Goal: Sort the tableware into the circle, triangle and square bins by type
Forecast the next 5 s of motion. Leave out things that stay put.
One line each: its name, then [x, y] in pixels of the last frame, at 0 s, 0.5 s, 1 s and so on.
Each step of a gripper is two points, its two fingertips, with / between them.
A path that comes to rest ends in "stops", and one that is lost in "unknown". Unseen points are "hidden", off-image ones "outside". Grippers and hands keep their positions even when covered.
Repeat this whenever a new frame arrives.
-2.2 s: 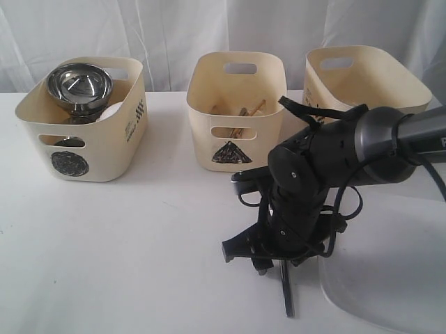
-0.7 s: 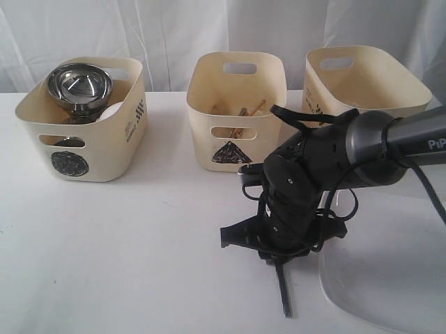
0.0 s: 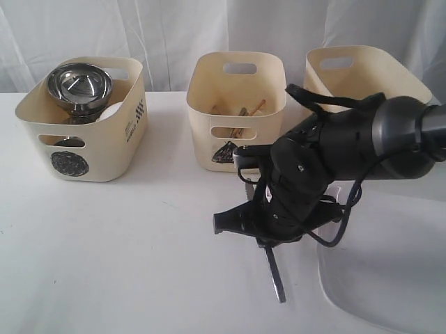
steel table knife: [265, 241] [222, 195] [239, 95] [246, 51] [241, 57] hidden hidden hidden hidden hidden hidden
robot's right gripper: [262, 241]/[269, 240] [220, 198]/[228, 196] [245, 90]/[252, 88] [241, 55]/[248, 54] [237, 56]/[243, 56] [228, 57]/[247, 55] [270, 44]/[293, 42] [378, 92]/[409, 97] outside [385, 252]/[419, 254] [352, 246]/[389, 238]

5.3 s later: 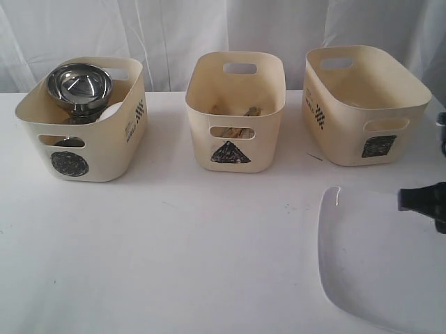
robot's right gripper: [438, 217]/outside outside outside outside outside outside outside outside outside outside outside

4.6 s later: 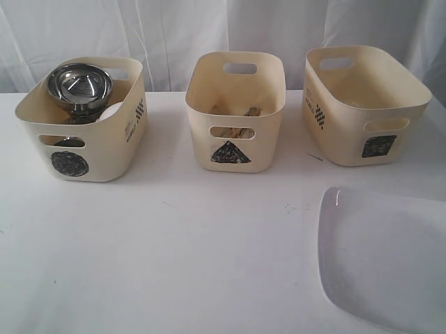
white square plate: [400, 261] [400, 261] [388, 255] [384, 252] [377, 249] [375, 251] [375, 250] [360, 242] [335, 250] [324, 253] [321, 254]
robot's right gripper: outside outside outside outside outside outside outside [442, 287]/[444, 288] [422, 283]/[424, 284] [407, 284]/[409, 285] [393, 288]/[418, 293]

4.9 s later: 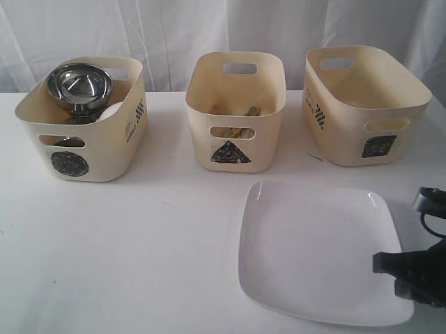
white square plate: [321, 254] [321, 254] [312, 250] [298, 248] [290, 239] [296, 224] [306, 193] [315, 196] [330, 191] [353, 149] [376, 78]
robot's right gripper: [397, 290]/[416, 294] [388, 285]/[413, 293] [376, 287]/[401, 296] [364, 290]/[385, 298] [370, 256]/[373, 257] [375, 199]/[378, 199] [377, 151]/[380, 151] [382, 134]/[385, 134] [397, 135]/[400, 134] [430, 94]/[434, 94] outside

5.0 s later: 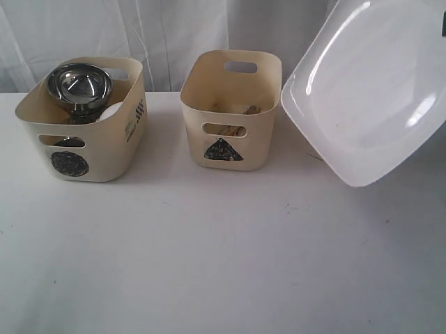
white square plate: [376, 78] [399, 32] [408, 12] [403, 26] [397, 45] [388, 71] [384, 85] stops

